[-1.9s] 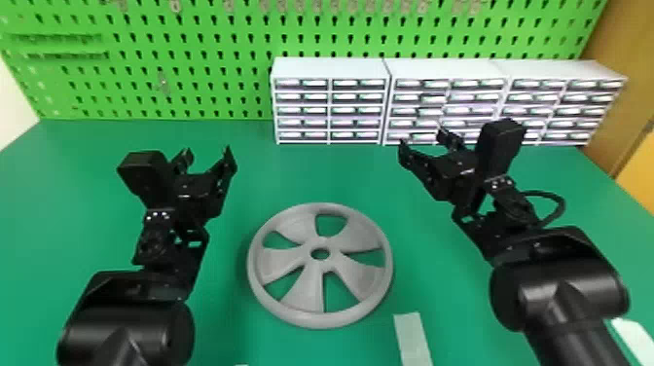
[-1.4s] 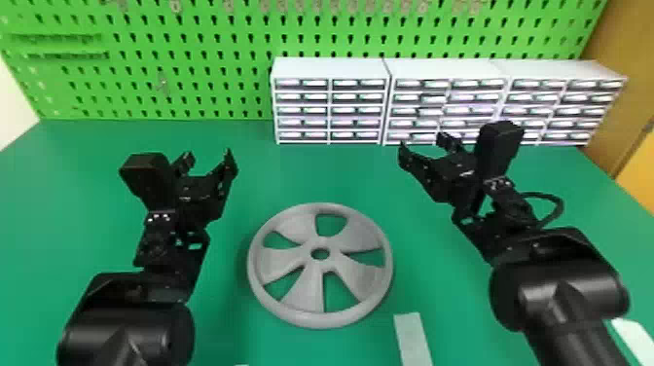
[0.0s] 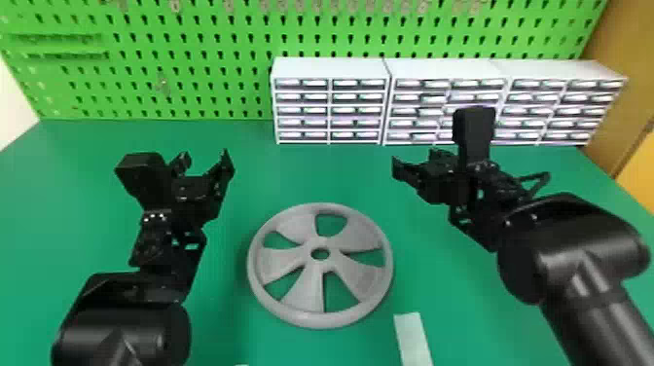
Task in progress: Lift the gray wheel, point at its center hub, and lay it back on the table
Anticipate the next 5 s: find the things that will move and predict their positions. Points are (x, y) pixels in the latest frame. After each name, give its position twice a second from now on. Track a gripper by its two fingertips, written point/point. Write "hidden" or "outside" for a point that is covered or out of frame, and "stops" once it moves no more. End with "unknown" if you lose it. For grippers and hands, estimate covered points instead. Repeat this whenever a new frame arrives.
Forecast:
robot's left gripper: (194, 153)/(228, 151) (196, 152)/(230, 151) (202, 149)/(236, 150) (203, 144)/(238, 147) (206, 143)/(241, 146) (206, 140)/(241, 144) (204, 140)/(240, 145) (177, 143)/(214, 148) (170, 147)/(206, 152) (172, 144)/(209, 149) (176, 142)/(212, 148)
robot's right gripper: (394, 158)/(427, 152) (382, 179)/(414, 171) (379, 200)/(409, 194) (373, 226)/(402, 219) (377, 234)/(407, 229) (378, 229)/(408, 226) (365, 234)/(395, 234) (357, 235)/(388, 234) (359, 239)/(389, 236) (361, 250)/(391, 246) (368, 251)/(397, 246)

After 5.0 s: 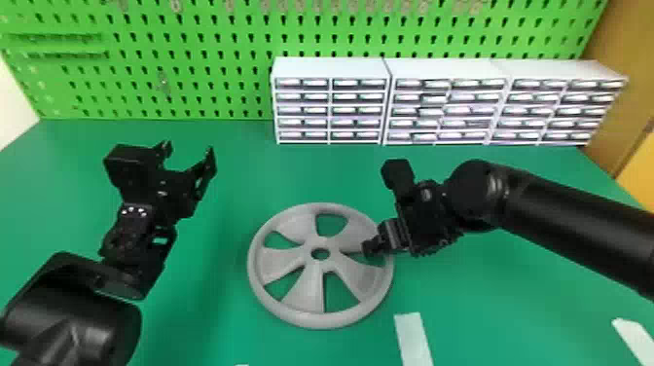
gray spoked wheel: (320, 265) (322, 265) (325, 270) (327, 270) (331, 249) (335, 205) (342, 155) (341, 118) (337, 92) (334, 77) (333, 76)
robot's left gripper: (176, 142)/(212, 148) (177, 142)/(214, 148) (178, 143)/(214, 148) (178, 143)/(215, 149) (183, 147)/(219, 152) (190, 152)/(225, 156) (199, 155)/(234, 158) (204, 157)/(239, 160) (205, 157)/(240, 159) (209, 158)/(244, 160) (214, 159)/(249, 161)
robot's right gripper: (368, 251)/(397, 246) (382, 250)/(387, 248) (383, 248)/(388, 247) (384, 247)/(389, 246) (391, 230)/(396, 229) (393, 187)/(398, 186) (405, 140)/(411, 139) (410, 104)/(416, 104) (411, 71)/(417, 70) (408, 67)/(414, 66) (409, 64)/(416, 63)

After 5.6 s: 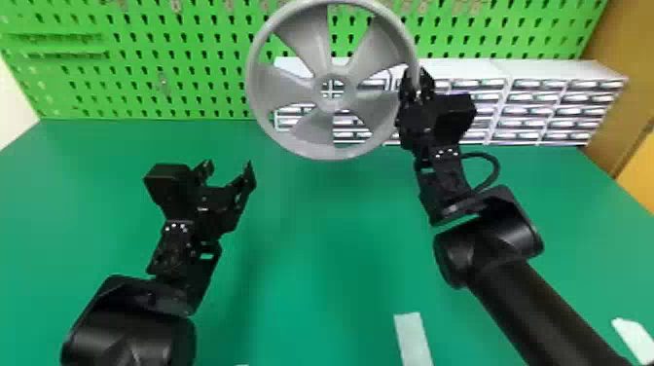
gray spoked wheel: (332, 76) (332, 78) (332, 79) (333, 78) (331, 80) (329, 82) (323, 86) (317, 91) (314, 89) stops
robot's left gripper: (217, 161)/(251, 163) (236, 155)/(244, 156) (262, 147)/(263, 147) (279, 146)/(280, 146) (334, 151)/(335, 151) (336, 144)/(337, 144) (325, 129)/(325, 129) (320, 109)/(321, 109) (311, 97)/(311, 97) stops
robot's right gripper: (411, 66)/(418, 65) (409, 67)/(416, 66) (410, 67)/(417, 65) (412, 64)/(419, 63) (409, 65)/(416, 64) (405, 68)/(412, 66) (399, 71)/(406, 70) (393, 75)/(400, 73) stops

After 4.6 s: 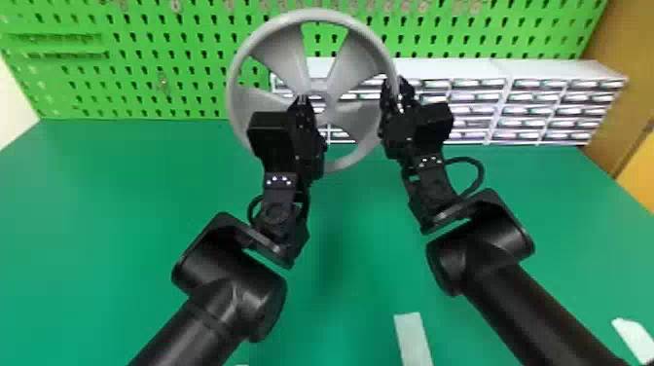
gray spoked wheel: (312, 91) (311, 88) (310, 85) (309, 85) (309, 85) (310, 86) (310, 87) (312, 89) (315, 91) (316, 102) (318, 113)
robot's left gripper: (307, 97)/(308, 97) (311, 98)/(312, 98) (311, 99)/(312, 99) (310, 97)/(310, 97) (308, 97)/(309, 97) (313, 97)/(314, 97) (300, 101)/(301, 101) (283, 118)/(284, 118) (267, 123)/(270, 122) (254, 117)/(259, 117) (254, 116)/(259, 116)
robot's right gripper: (390, 75)/(396, 74) (389, 72)/(396, 71) (389, 70)/(396, 69) (388, 70)/(395, 69) (387, 69)/(394, 68) (387, 69)/(394, 67) (388, 70)/(395, 69) (389, 72)/(396, 71) (391, 73)/(397, 71) (392, 77)/(399, 76) (385, 94)/(391, 93)

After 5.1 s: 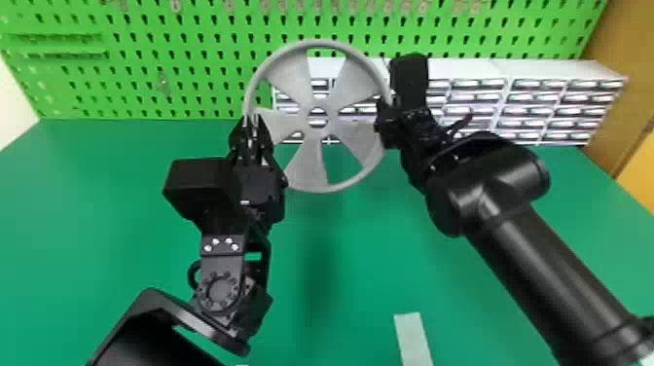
gray spoked wheel: (318, 116) (313, 149) (300, 187) (290, 221) (287, 253) (293, 258) (298, 263) (304, 266) stops
robot's right gripper: (384, 99)/(389, 97) (371, 128)/(376, 127) (355, 160)/(360, 158) (343, 190)/(348, 187) (342, 213)/(347, 210) (352, 220)/(357, 218) (352, 227)/(357, 224) (347, 228)/(363, 218) (339, 231)/(373, 212) (335, 231)/(369, 213) (328, 203)/(362, 191)

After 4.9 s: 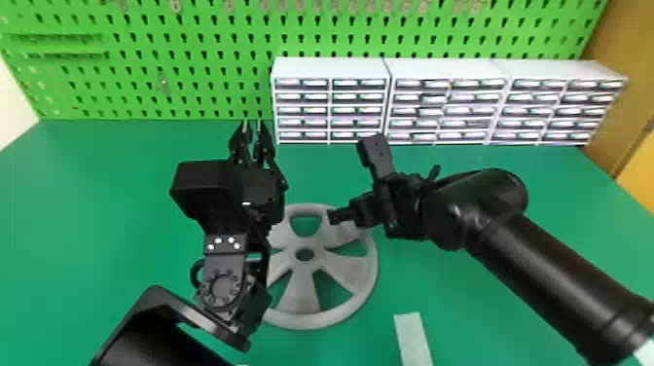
robot's left gripper: (253, 122)/(261, 121) (246, 121)/(263, 120) (219, 134)/(255, 129) (210, 144)/(247, 139) (211, 140)/(249, 137) (196, 138)/(233, 136) (207, 129)/(243, 129) (208, 138)/(243, 137) (205, 123)/(241, 123) (192, 20)/(233, 24) outside
robot's right gripper: (328, 210)/(363, 198) (336, 170)/(373, 163) (355, 136)/(395, 131) (369, 133)/(410, 130) (388, 127)/(431, 124) (397, 127)/(441, 124) (410, 123)/(455, 119) (412, 130)/(457, 126) (417, 121)/(461, 118) (435, 20)/(486, 18) outside

